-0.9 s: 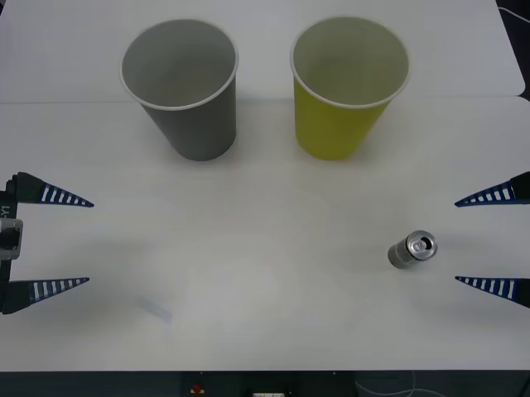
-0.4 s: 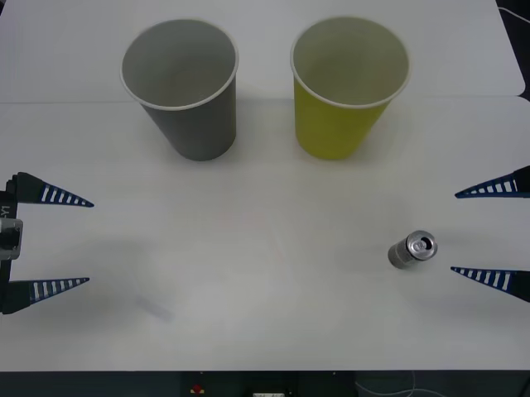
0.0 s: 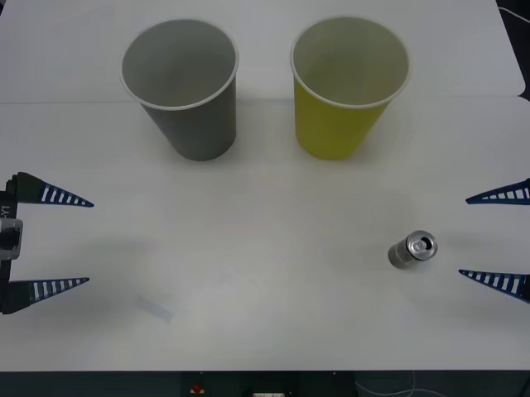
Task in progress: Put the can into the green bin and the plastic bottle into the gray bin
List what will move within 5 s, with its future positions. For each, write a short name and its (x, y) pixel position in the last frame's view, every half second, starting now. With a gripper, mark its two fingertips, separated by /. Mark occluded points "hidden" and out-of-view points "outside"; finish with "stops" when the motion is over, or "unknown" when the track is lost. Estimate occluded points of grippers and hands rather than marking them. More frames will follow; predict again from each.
black and silver drink can: (412, 250) (412, 250) (412, 250) (412, 250) (412, 250) (412, 250) (412, 251) (411, 257) (419, 256) (430, 248) (433, 225)
robot's right gripper: (463, 274)/(468, 209) (473, 280)/(480, 218) (471, 284)/(483, 226) (444, 282)/(459, 231) (411, 278)/(428, 233) (389, 277)/(406, 235) (385, 270)/(399, 237) (391, 255)/(392, 252) (399, 254)/(400, 251) (408, 246)/(409, 243) (408, 222)/(409, 220)

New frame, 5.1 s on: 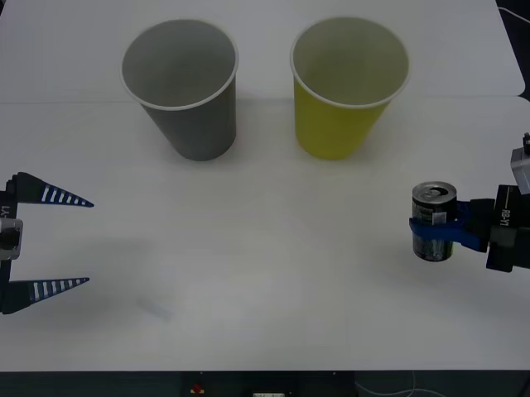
black and silver drink can: (434, 222) (443, 164) (446, 108) (425, 69) (387, 47) (360, 48) (345, 76) (334, 96) (329, 101) stops
robot's right gripper: (409, 218)/(410, 215) (415, 165)/(417, 163) (421, 109)/(424, 107) (398, 63)/(400, 61) (359, 39)/(362, 38) (345, 46)/(358, 38) (334, 52)/(371, 32) (359, 54)/(389, 28) (396, 102)/(414, 56) (430, 181)/(436, 118) (465, 239)/(460, 169)

